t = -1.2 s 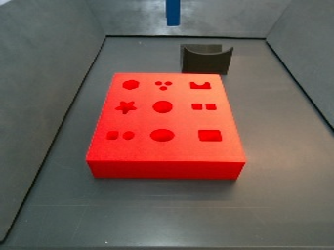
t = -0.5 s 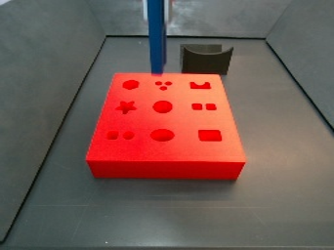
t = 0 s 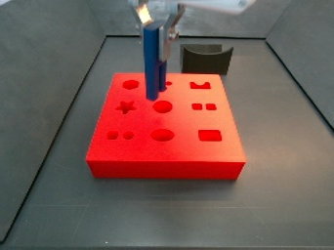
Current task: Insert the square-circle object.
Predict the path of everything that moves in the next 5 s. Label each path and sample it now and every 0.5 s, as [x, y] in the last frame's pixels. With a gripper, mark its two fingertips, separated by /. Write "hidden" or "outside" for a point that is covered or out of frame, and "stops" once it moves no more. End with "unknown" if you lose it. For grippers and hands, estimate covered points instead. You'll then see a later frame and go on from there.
blue square-circle peg: [155, 59] [154, 63] [152, 72] [147, 81] [132, 90] [119, 101] [115, 108] [116, 112] [117, 119] [116, 126] [115, 132]
gripper: [168, 60]/[145, 54] [163, 66]/[147, 56] [157, 74]/[149, 62] [152, 81]/[153, 67] [127, 98]/[132, 82] [117, 106]/[123, 89] [109, 115]/[115, 98] [114, 117]/[120, 100] [114, 125]/[120, 108] [115, 134]/[120, 117] [113, 141]/[119, 124]

